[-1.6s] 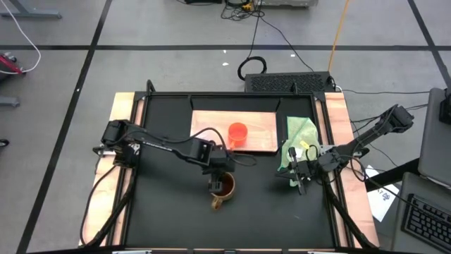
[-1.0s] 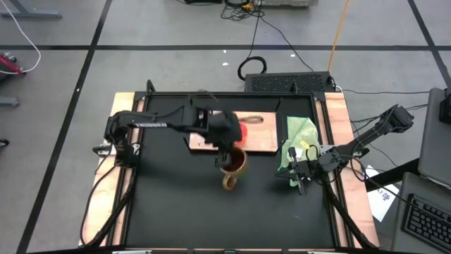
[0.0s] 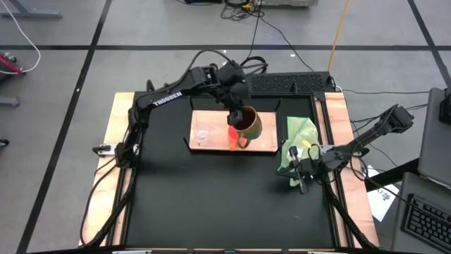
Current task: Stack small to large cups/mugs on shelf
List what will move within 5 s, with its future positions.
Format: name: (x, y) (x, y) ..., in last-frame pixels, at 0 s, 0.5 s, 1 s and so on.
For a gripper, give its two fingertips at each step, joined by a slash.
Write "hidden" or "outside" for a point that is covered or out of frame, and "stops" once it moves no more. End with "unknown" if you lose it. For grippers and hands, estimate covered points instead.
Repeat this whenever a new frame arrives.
brown ceramic mug: (247, 125) (242, 151) (236, 176) (235, 180) (235, 181) (235, 183) stops
left gripper: (244, 116)/(245, 112) (240, 142)/(241, 138) (235, 168)/(236, 164) (235, 173)/(235, 168) (235, 174)/(235, 169) (235, 176)/(236, 171) (236, 177)/(237, 170) (238, 179)/(238, 170) (233, 174)/(233, 165) (224, 165)/(224, 158) (213, 159)/(214, 153)

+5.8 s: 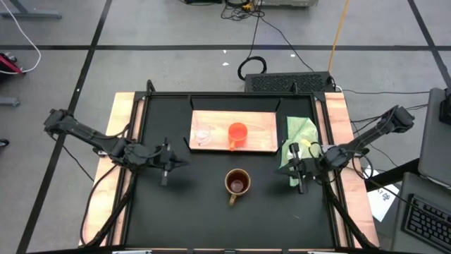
brown ceramic mug: (237, 184) (237, 184) (237, 184) (238, 184) (238, 184) (238, 184) (240, 180) (248, 165) (257, 150) (263, 139) (264, 134)
right gripper: (275, 172)/(275, 170) (259, 174)/(257, 169) (243, 176)/(239, 168) (230, 178)/(226, 167) (233, 177)/(230, 168) (236, 177)/(234, 169) (241, 173)/(239, 167) (250, 158)/(248, 153) (259, 143)/(258, 138) (264, 132)/(264, 128) (265, 127)/(264, 123)

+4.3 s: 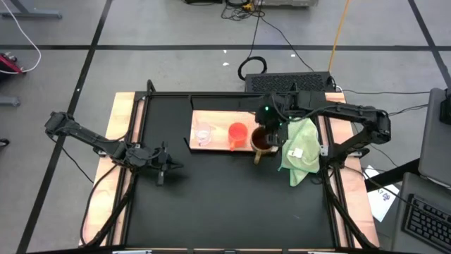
brown ceramic mug: (262, 141) (263, 136) (263, 135) (262, 134) (261, 133) (260, 131) (259, 130) stops
right gripper: (264, 134)/(264, 130) (265, 129)/(264, 125) (265, 127)/(264, 123) (264, 127)/(263, 123) (262, 125)/(262, 121) (261, 124)/(261, 120) (261, 123)/(260, 118) (260, 123)/(258, 113) (258, 120)/(256, 109) (261, 116)/(259, 108) (274, 127)/(273, 122)

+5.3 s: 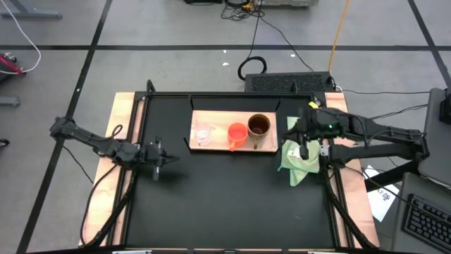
left gripper: (180, 159)/(180, 157) (177, 157)/(177, 155) (176, 156)/(176, 154) (175, 156)/(175, 154) (175, 154)/(175, 152) (175, 150)/(175, 149) (176, 147)/(176, 145) stops
right gripper: (283, 138)/(283, 135) (280, 149)/(280, 146) (277, 158)/(277, 156) (276, 161)/(276, 159) (275, 159)/(275, 156) (275, 155)/(275, 152) (275, 150)/(275, 148) stops

